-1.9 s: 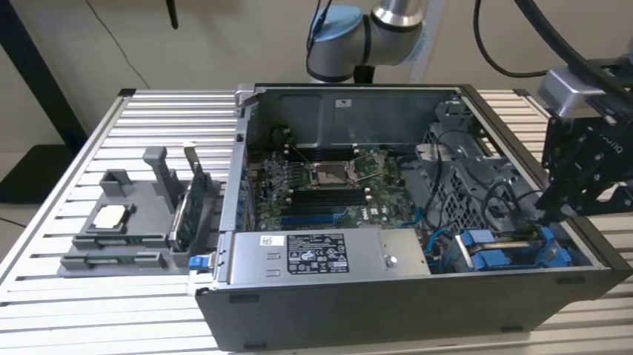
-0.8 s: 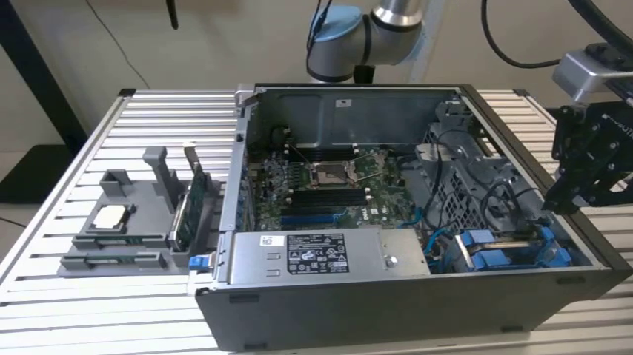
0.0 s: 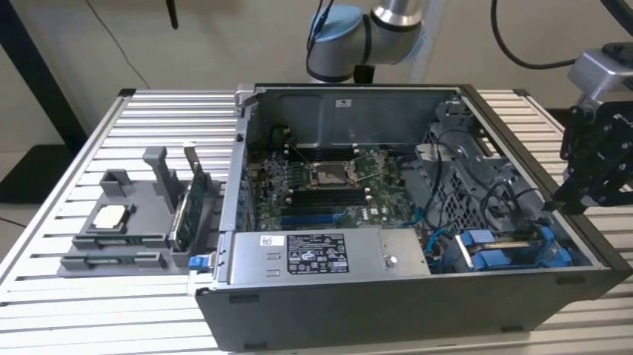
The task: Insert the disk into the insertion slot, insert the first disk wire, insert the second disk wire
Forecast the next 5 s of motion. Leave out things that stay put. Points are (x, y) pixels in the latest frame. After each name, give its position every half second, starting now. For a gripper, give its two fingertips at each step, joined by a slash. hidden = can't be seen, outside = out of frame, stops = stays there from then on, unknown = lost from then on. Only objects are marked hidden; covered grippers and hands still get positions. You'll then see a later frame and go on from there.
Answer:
gripper: (563, 200)/(571, 211) (557, 198)/(565, 210) (551, 195)/(559, 207) (551, 196)/(559, 208) (549, 197)/(557, 208) (549, 197)/(557, 208) (549, 197)/(557, 209) (548, 197)/(556, 208) (547, 196)/(553, 205) stops

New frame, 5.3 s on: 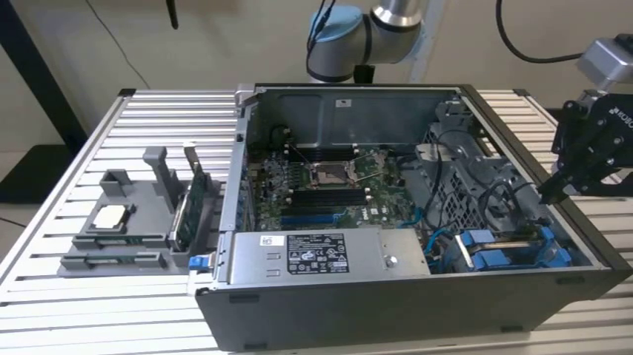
black disk wire: (521, 188) (511, 185) (500, 183) (496, 187) stops
gripper: (548, 195)/(551, 199) (535, 192)/(538, 197) (515, 190)/(517, 194) (505, 192)/(508, 196) (506, 200)/(509, 204) (507, 205)/(509, 210) (508, 209)/(510, 214) (508, 214)/(511, 218) stops

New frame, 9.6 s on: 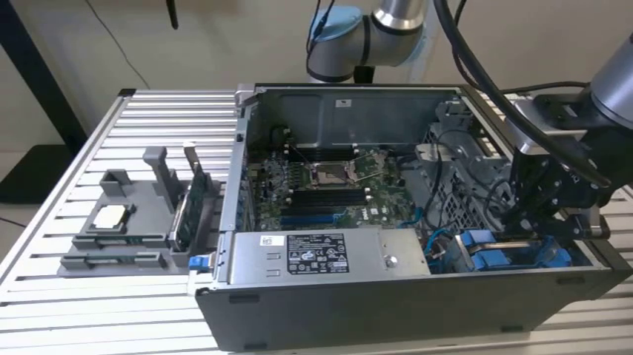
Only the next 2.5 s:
gripper: (511, 225)/(514, 229) (510, 227)/(512, 232) (512, 223)/(515, 229) (519, 209)/(525, 219) (525, 200)/(532, 211) (528, 197)/(534, 207)

